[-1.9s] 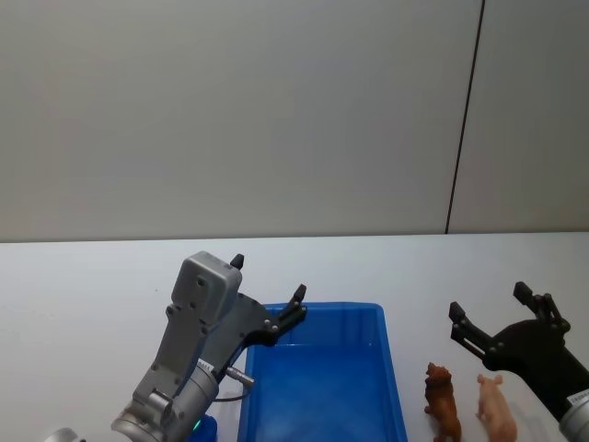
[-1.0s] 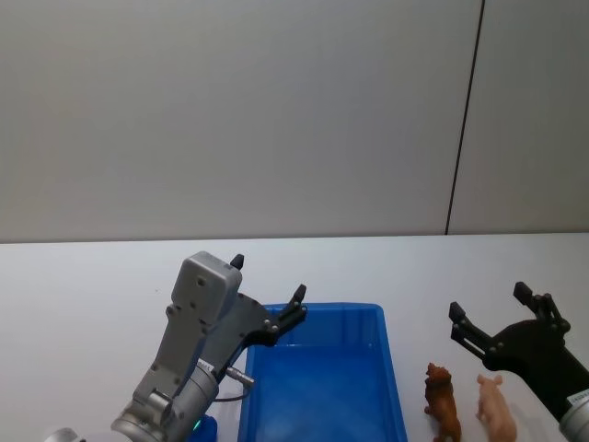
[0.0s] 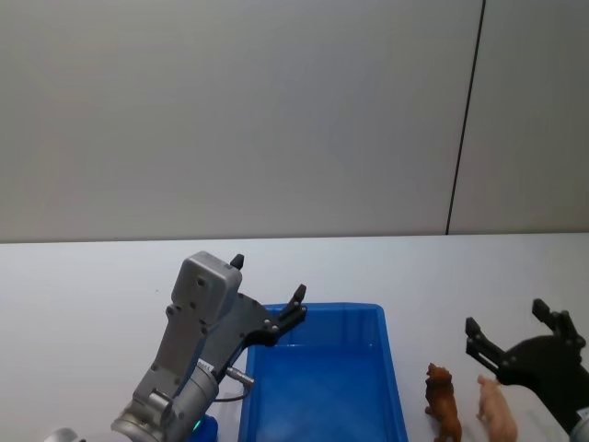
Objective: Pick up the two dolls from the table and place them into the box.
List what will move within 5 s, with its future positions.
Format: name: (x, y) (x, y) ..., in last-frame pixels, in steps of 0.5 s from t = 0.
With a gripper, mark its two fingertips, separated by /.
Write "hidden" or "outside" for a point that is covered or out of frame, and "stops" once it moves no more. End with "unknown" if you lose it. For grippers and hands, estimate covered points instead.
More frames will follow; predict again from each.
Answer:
pink toy pig: (496, 410) (496, 410) (496, 410) (496, 410) (500, 407) (502, 368) (444, 365) (373, 374) (319, 383) (303, 388) (303, 388)
robot's right gripper: (469, 324)/(533, 305) (489, 361)/(552, 343) (481, 399)/(541, 379) (476, 422)/(524, 405) (491, 425)/(514, 417) (494, 389)/(517, 380) (450, 339)/(473, 329) (376, 332)/(396, 320) (341, 340)/(381, 315) (363, 342)/(417, 314) (408, 357)/(466, 332)

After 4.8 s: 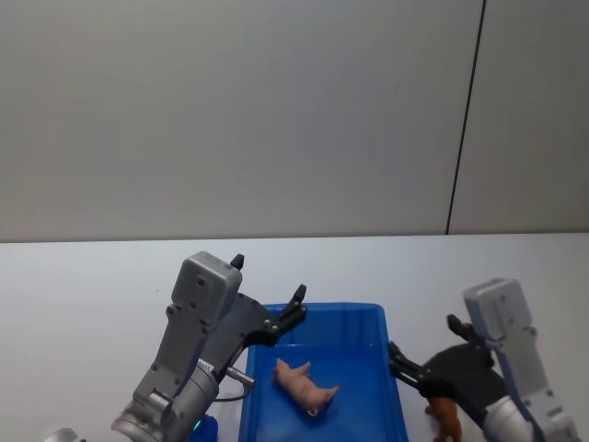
pink toy pig: (303, 388) (303, 388) (303, 388) (303, 388) (303, 388) (303, 388) (303, 388) (297, 390) (283, 389) stops
brown toy lion: (443, 403) (443, 403) (443, 403) (440, 403) (440, 376) (441, 331) (402, 308) (352, 386) (332, 408) stops
robot's left gripper: (239, 259)/(298, 288) (239, 259)/(298, 288) (239, 259)/(298, 288) (239, 259)/(298, 288) (239, 259)/(298, 288) (239, 259)/(298, 288) (239, 259)/(298, 288) (239, 259)/(298, 288) (239, 259)/(298, 288) (239, 259)/(298, 288) (222, 266)/(281, 292)
robot's right gripper: (393, 349)/(448, 322) (422, 376)/(480, 352) (422, 408)/(477, 385) (428, 428)/(459, 416) (439, 416)/(455, 409) (438, 361)/(455, 353) (401, 335)/(417, 326) (356, 343)/(387, 324) (365, 340)/(418, 311) (409, 334)/(466, 311) (426, 334)/(485, 312)

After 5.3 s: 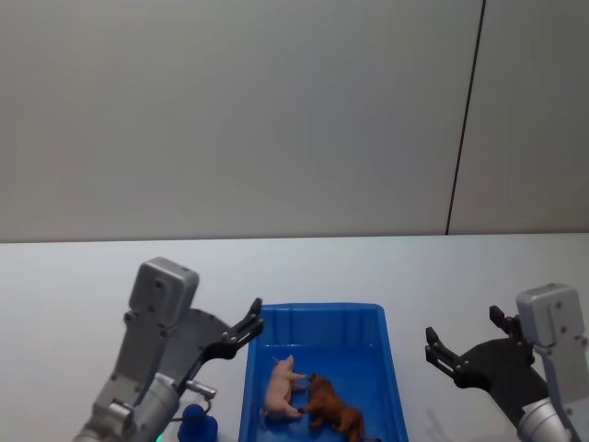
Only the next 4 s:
round blue toy: (198, 426) (198, 426) (198, 426) (198, 426) (198, 426) (195, 425) (199, 411) (217, 365) (252, 320)
robot's left gripper: (194, 279)/(254, 302) (163, 306)/(222, 328) (160, 339)/(217, 361) (159, 369)/(213, 392) (166, 388)/(209, 408) (181, 403)/(200, 412) (188, 396)/(201, 402) (206, 343)/(216, 349) (261, 294)/(274, 303)

